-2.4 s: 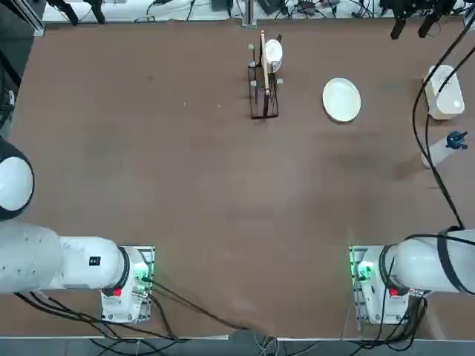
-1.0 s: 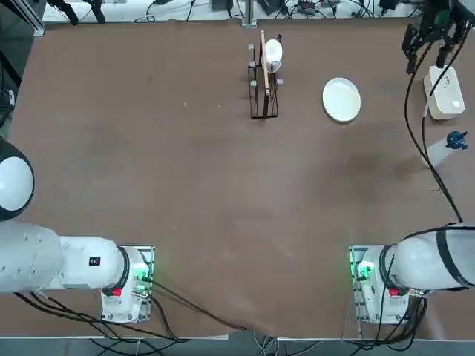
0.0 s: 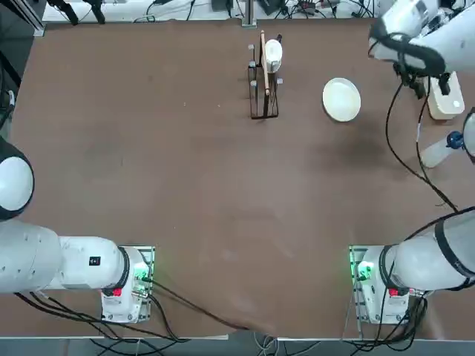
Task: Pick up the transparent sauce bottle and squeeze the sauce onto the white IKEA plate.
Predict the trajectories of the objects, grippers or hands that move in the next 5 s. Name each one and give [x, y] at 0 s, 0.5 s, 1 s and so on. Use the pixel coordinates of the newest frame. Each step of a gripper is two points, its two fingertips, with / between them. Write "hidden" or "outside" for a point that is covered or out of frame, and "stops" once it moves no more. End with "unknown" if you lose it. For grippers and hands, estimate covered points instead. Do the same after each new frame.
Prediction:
transparent sauce bottle with blue cap: [444, 149] [444, 149] [444, 149] [444, 149] [444, 149] [443, 151] [441, 145] [426, 111] [392, 95] [354, 85] [332, 87]
right gripper: [421, 98]/[446, 94] [429, 117]/[447, 108] [435, 132]/[450, 120] [442, 149]/[455, 133] [445, 157]/[455, 140] [450, 162]/[453, 148] [450, 154]/[452, 141] [435, 119]/[436, 107] [402, 100]/[399, 89] [366, 90]/[357, 80] [342, 96]/[332, 83]

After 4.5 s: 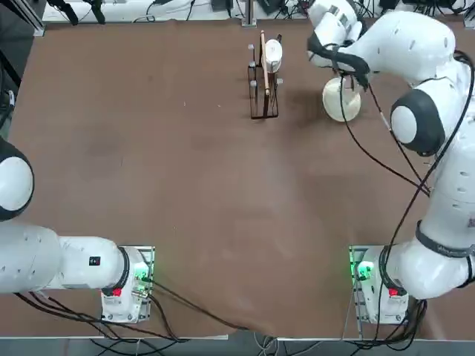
transparent sauce bottle with blue cap: [354, 85] [332, 87] [321, 95] [319, 103] [321, 106] [326, 102] [337, 104] [339, 108] [335, 114] [332, 111] [330, 105]
right gripper: [366, 90]/[357, 80] [342, 96]/[332, 83] [329, 105]/[320, 90] [325, 113]/[315, 98] [327, 116]/[316, 100] [332, 112]/[321, 97] [344, 115]/[333, 99] [347, 120]/[335, 103] [343, 126]/[330, 109] [339, 122]/[326, 106] [336, 115]/[324, 99]

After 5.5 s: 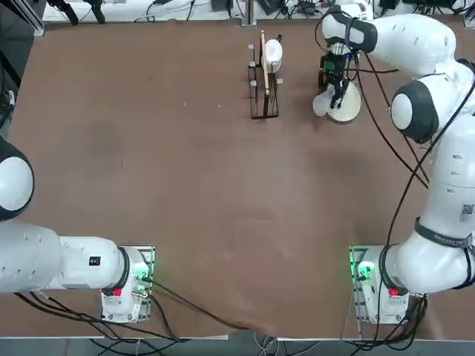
transparent sauce bottle with blue cap: [327, 99] [326, 83] [335, 76] [354, 78] [372, 80] [403, 96] [433, 124] [445, 142] [444, 148] stops
right gripper: [332, 108]/[321, 93] [332, 95]/[324, 77] [343, 88]/[336, 71] [363, 86]/[357, 72] [384, 85]/[377, 74] [413, 101]/[411, 90] [443, 128]/[443, 116] [456, 149]/[455, 136] [456, 156]/[455, 142] [451, 158]/[453, 142] [448, 158]/[453, 140]

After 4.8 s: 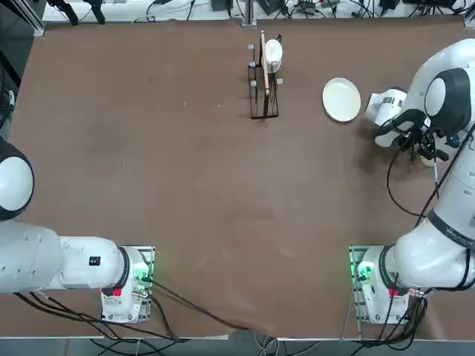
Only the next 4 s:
right gripper: [448, 159]/[453, 142] [448, 157]/[454, 139] [440, 153]/[448, 135] [425, 137]/[428, 121] [407, 115]/[403, 103] [393, 94]/[387, 85] [389, 71]/[397, 68] [386, 49]/[406, 51] [384, 38]/[410, 42]

